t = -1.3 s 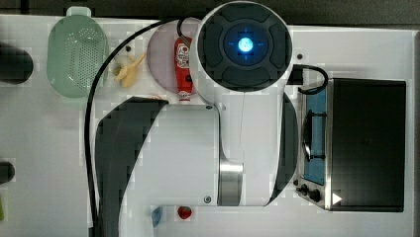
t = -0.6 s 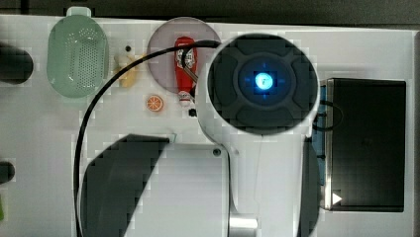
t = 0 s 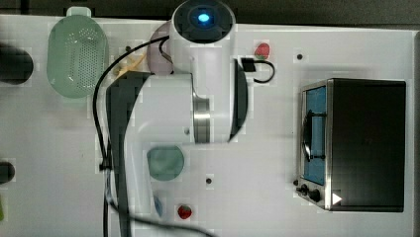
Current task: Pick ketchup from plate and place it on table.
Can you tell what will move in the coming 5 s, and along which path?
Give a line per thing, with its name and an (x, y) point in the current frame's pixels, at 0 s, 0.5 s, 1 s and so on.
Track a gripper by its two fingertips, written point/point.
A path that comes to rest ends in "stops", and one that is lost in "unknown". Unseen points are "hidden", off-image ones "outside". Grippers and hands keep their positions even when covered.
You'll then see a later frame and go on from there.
gripper: (215, 115)/(185, 94) (206, 101)/(176, 91) (206, 81)/(178, 75) (204, 77)/(178, 74) (198, 71)/(173, 69) (196, 65)/(177, 64) (200, 61)/(181, 60) (211, 52)/(188, 47) (239, 80)/(214, 73) (238, 137)/(219, 130) (230, 158)/(213, 152)

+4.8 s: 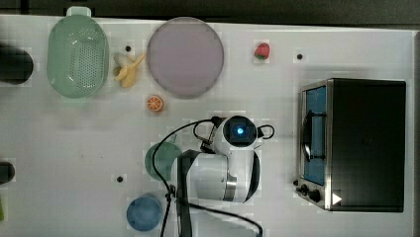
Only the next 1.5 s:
gripper: (232, 160)/(213, 153) (233, 153)/(211, 145) (240, 140)/(213, 126) (246, 116)/(217, 88)

